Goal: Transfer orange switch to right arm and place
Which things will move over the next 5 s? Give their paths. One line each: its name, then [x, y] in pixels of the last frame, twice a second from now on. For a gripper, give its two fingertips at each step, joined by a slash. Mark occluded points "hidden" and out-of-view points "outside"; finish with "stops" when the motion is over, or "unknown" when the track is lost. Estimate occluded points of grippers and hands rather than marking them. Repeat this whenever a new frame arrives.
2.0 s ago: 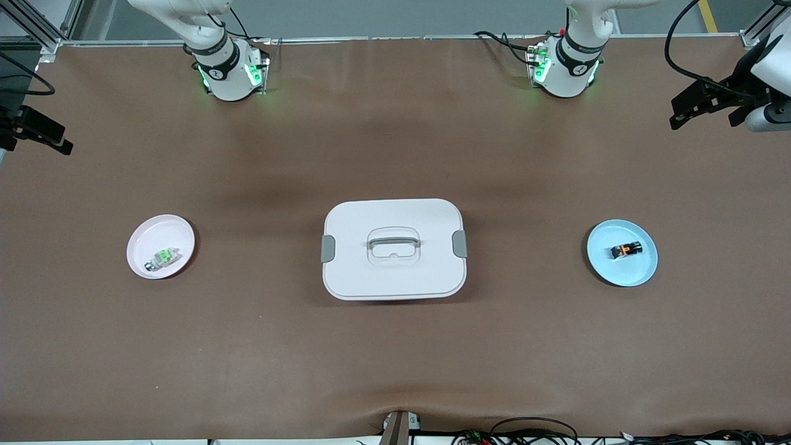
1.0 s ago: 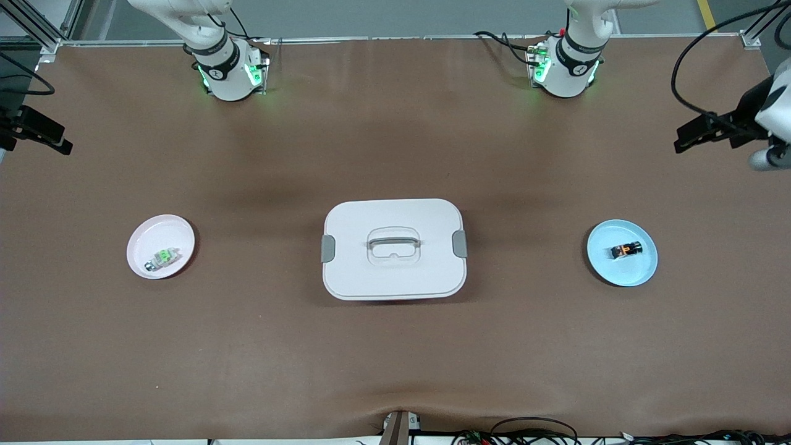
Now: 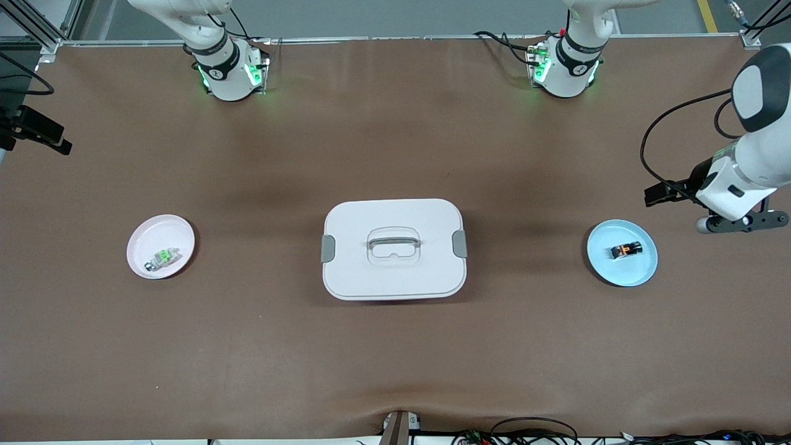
robot's left gripper: [649, 203]/[691, 199] [649, 218]/[689, 214] [635, 231]/[672, 228] [628, 238]/[664, 236] [624, 245]/[659, 243] [617, 250]/[650, 249] [612, 251]/[645, 250] [609, 249]/[641, 248] [610, 249]/[642, 247] [613, 250]/[644, 248] [616, 252]/[640, 250]

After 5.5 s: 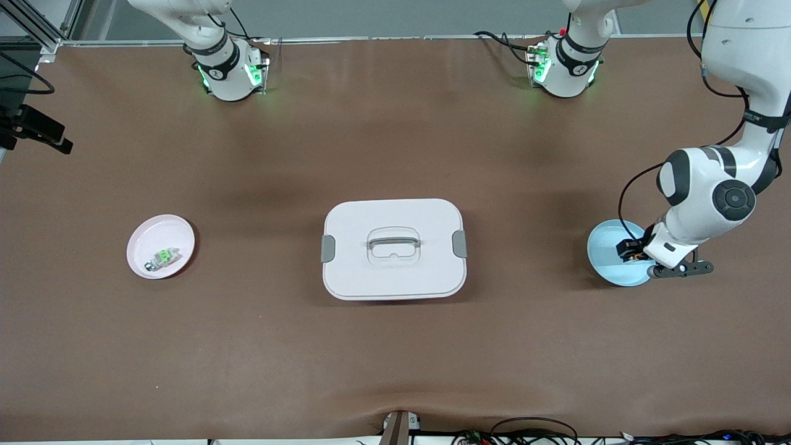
orange and black switch: [634, 252] [599, 245] [565, 238] [530, 232] [481, 209] [431, 186] [395, 169] [390, 169] stops
robot's left gripper: [623, 255]/[648, 253] [610, 252]/[636, 247] [576, 249]/[600, 239] [520, 238]/[538, 220] [455, 209]/[470, 187] [402, 181]/[420, 158] [382, 178]/[401, 156] [377, 177]/[395, 155] stops
robot's right gripper: [17, 145]/[69, 149] [63, 129]/[116, 130] [153, 96]/[204, 102] [221, 84]/[268, 87] [279, 97]/[320, 101] [325, 115]/[360, 119] [350, 123]/[380, 126] [349, 128]/[374, 137] [364, 139]/[387, 146] [376, 144]/[401, 149] [377, 152]/[402, 157]

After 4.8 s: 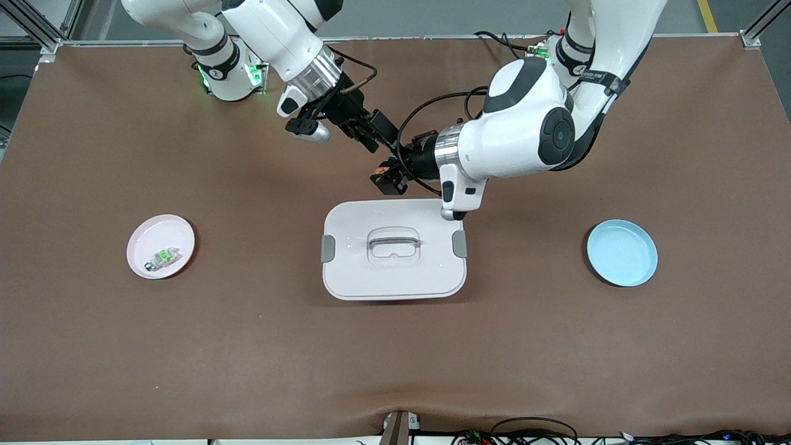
orange and black switch: [384, 169] [384, 169] [384, 169] [384, 169] [382, 170] [379, 170] [341, 154] [254, 153] [163, 172] [113, 202] [108, 226]
robot's left gripper: [374, 179]/[392, 156] [374, 179]/[392, 156] [374, 179]/[392, 156] [372, 178]/[391, 155] [370, 178]/[393, 152] [372, 182]/[396, 152] [420, 216]/[442, 184] [504, 262]/[524, 229] [575, 270]/[604, 243] [630, 263]/[663, 239] [654, 239]/[696, 220]
robot's right gripper: [377, 150]/[402, 155] [378, 154]/[403, 159] [380, 162]/[405, 168] [391, 170]/[403, 172] [391, 171]/[403, 173] [389, 168]/[401, 170] [347, 143]/[362, 143] [248, 145]/[266, 139] [143, 172]/[161, 161] [97, 209]/[112, 195] [99, 237]/[110, 222]

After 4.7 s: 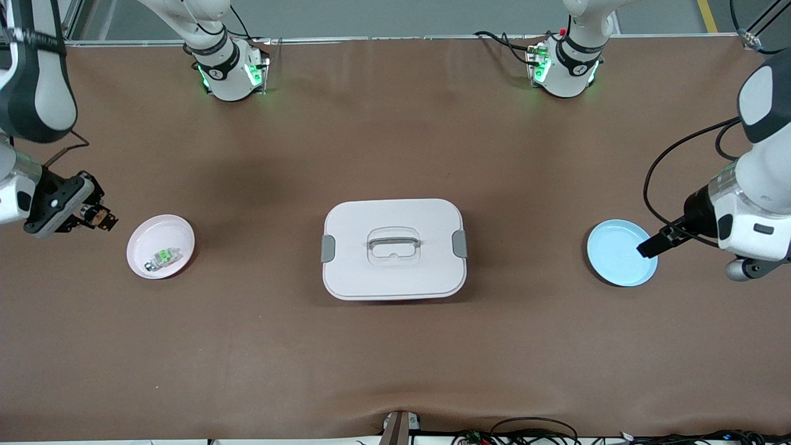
orange and black switch: [101, 219] [113, 232] [123, 234] [150, 230] [161, 236] [166, 239] stops
robot's left gripper: [644, 251]/[681, 229] [659, 227]/[703, 209] [669, 192]/[721, 184] [671, 173]/[723, 169] [667, 171]/[719, 168] [664, 171]/[716, 168] [662, 171]/[714, 168] [661, 167]/[713, 165] stops
robot's right gripper: [92, 225]/[105, 211] [104, 239]/[114, 224] [110, 242]/[119, 228] [140, 236]/[147, 223] [152, 244]/[159, 231] [158, 246]/[164, 233] [151, 251]/[165, 228] [140, 252]/[156, 223] [113, 248]/[131, 216] [93, 252]/[113, 218] [90, 236]/[123, 209]

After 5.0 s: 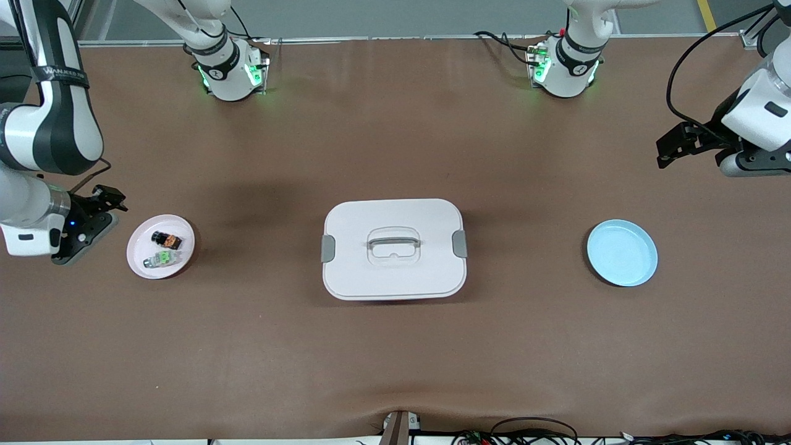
robot's right gripper: [91, 237]/[122, 209] [83, 226]/[127, 221] [73, 217]/[119, 217] [65, 203]/[111, 205] [57, 200]/[104, 201] [57, 200]/[104, 201] [56, 199]/[103, 201] [56, 198]/[103, 200] [52, 192]/[99, 194] [50, 185]/[97, 187] [51, 184]/[98, 186]

